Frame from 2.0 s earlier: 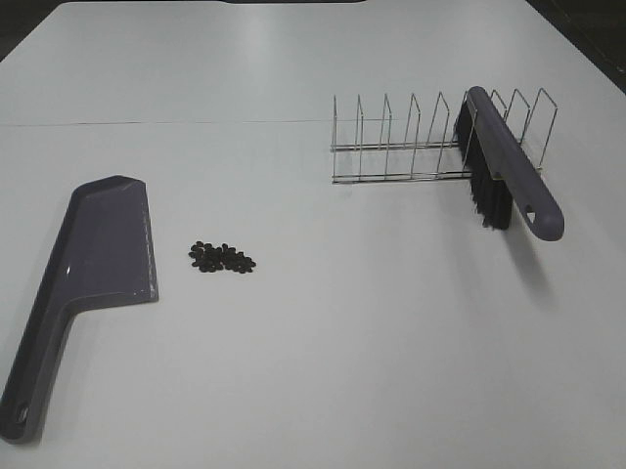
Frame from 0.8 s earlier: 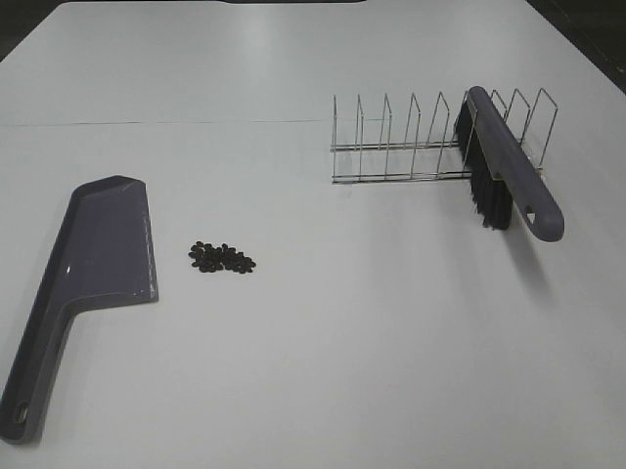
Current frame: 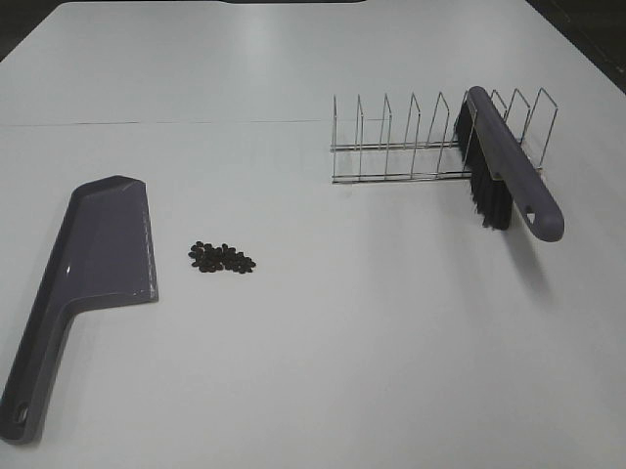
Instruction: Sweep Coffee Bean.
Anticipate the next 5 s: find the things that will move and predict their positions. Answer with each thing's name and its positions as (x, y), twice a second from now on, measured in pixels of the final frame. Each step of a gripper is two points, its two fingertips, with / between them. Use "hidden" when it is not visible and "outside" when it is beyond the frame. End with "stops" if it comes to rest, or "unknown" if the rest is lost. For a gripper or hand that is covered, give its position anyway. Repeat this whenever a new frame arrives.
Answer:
left gripper: outside outside outside outside outside outside (3, 321)/(0, 318) (75, 326)/(0, 328) (86, 347)/(1, 355) (76, 345)/(10, 356) (52, 346)/(15, 342)

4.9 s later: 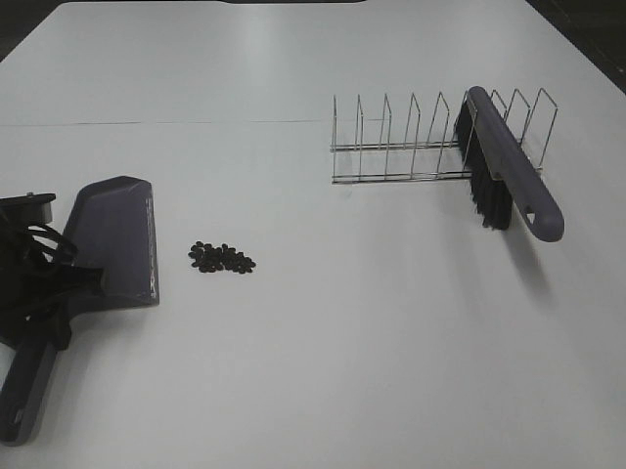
gray dustpan: (87, 279) (79, 272) (79, 270) (88, 259) (119, 250) (105, 239) (110, 239) (120, 249) (130, 261) stops
left gripper: (63, 349)/(22, 347) (25, 340)/(0, 330) (22, 338)/(0, 327) (28, 320)/(2, 308) (54, 304)/(24, 289) (37, 288)/(7, 274) (43, 287)/(13, 273) (55, 299)/(24, 284) (68, 312)/(36, 296) stops
right gripper: outside outside outside outside (613, 114)/(624, 112) (558, 110)/(624, 108) (524, 126)/(609, 124) (502, 126)/(582, 121) (481, 123)/(554, 116) (476, 136)/(538, 130) (471, 150)/(522, 143)

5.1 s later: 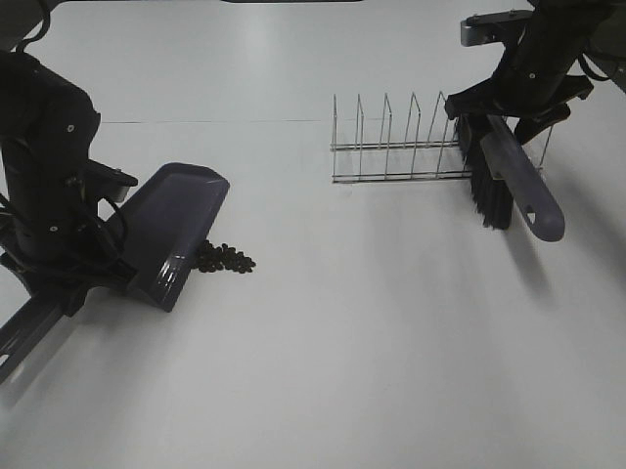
gray dustpan: (130, 264) (130, 264) (129, 262) (117, 254) (101, 248) (105, 259) (126, 264) (130, 268) (131, 269) (131, 272) (135, 275)
gray brush with black bristles: (503, 165) (508, 164) (522, 148) (553, 109) (583, 137) (587, 214) (522, 229) (410, 244) (296, 260) (225, 257) (203, 225)
dark coffee beans: (221, 258) (221, 258) (221, 258) (221, 258) (221, 258) (221, 258) (221, 258) (221, 258) (221, 258) (201, 260) hidden
left gripper: (70, 316)/(37, 300) (70, 316)/(37, 300) (69, 314)/(36, 298) (52, 306)/(21, 290) (26, 299)/(0, 283) (32, 305)/(2, 290) (52, 314)/(22, 297) (57, 319)/(27, 301) (60, 322)/(28, 303) (64, 326)/(30, 308) (72, 329)/(35, 311)
right gripper: (471, 151)/(519, 145) (480, 157)/(519, 150) (492, 146)/(526, 139) (521, 105)/(561, 99) (557, 130)/(602, 124) (560, 210)/(603, 203) (484, 232)/(522, 222) (371, 241)/(406, 230) (266, 261)/(302, 249) (194, 260)/(231, 249) (171, 219)/(208, 209)

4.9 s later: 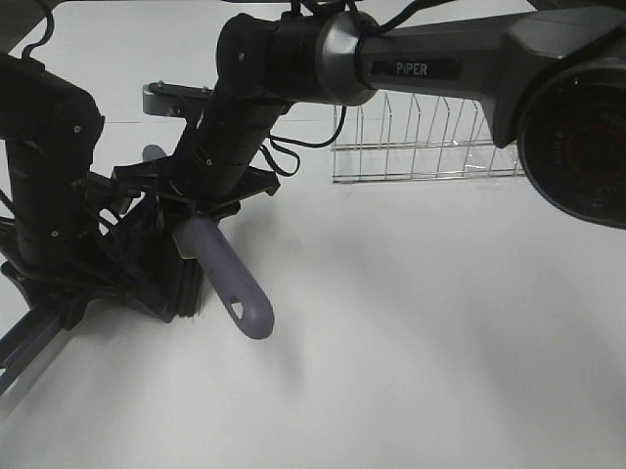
gray dustpan: (132, 275) (142, 275) (143, 275) (143, 273) (144, 265) (145, 260) (147, 259) (150, 260) (149, 261) (149, 265) (154, 257)
gray brush with black bristles: (197, 245) (220, 171) (312, 113) (398, 76) (484, 160) (551, 215) (558, 204) (529, 178) (511, 153) (503, 162) (500, 165)
dark coffee beans: hidden (151, 250) (151, 251) (152, 246) (155, 241) (156, 237) (157, 237) (160, 238) (160, 239) (160, 243) (166, 235)
left gripper: (68, 329)/(32, 311) (80, 328)/(44, 312) (82, 329)/(45, 312) (84, 329)/(47, 314) (98, 326)/(60, 314) (109, 324)/(70, 315) (114, 324)/(74, 316) (119, 325)/(79, 319) (119, 326)/(79, 320) (119, 330)/(77, 323) (123, 321)/(84, 315)
right gripper: (164, 238)/(201, 229) (190, 164)/(229, 154) (273, 111)/(316, 100) (348, 76)/(393, 64) (441, 160)/(484, 150) (515, 214)/(557, 206) (525, 201)/(565, 195) (499, 175)/(533, 169) (484, 152)/(516, 147) (472, 148)/(530, 143) (477, 80)/(565, 64)

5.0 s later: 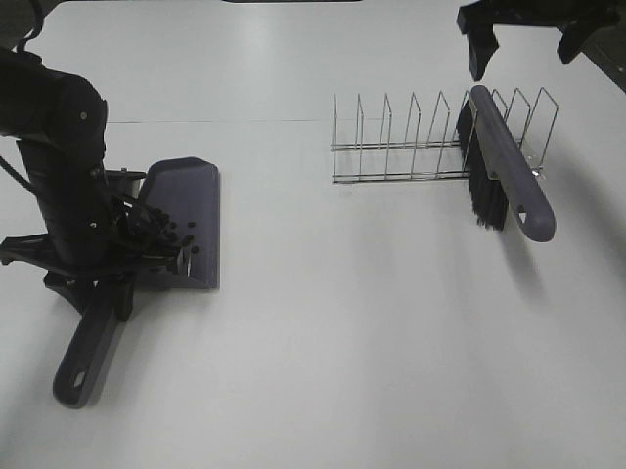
gray dustpan: (154, 257) (172, 229) (178, 228) (184, 230) stops
dark coffee beans: (166, 235) (182, 207) (188, 208) (194, 212) stops
left gripper: (123, 321)/(84, 315) (146, 297)/(108, 292) (152, 271)/(97, 266) (156, 245)/(84, 240) (138, 218)/(62, 213) (60, 188)/(16, 184) outside outside outside outside outside

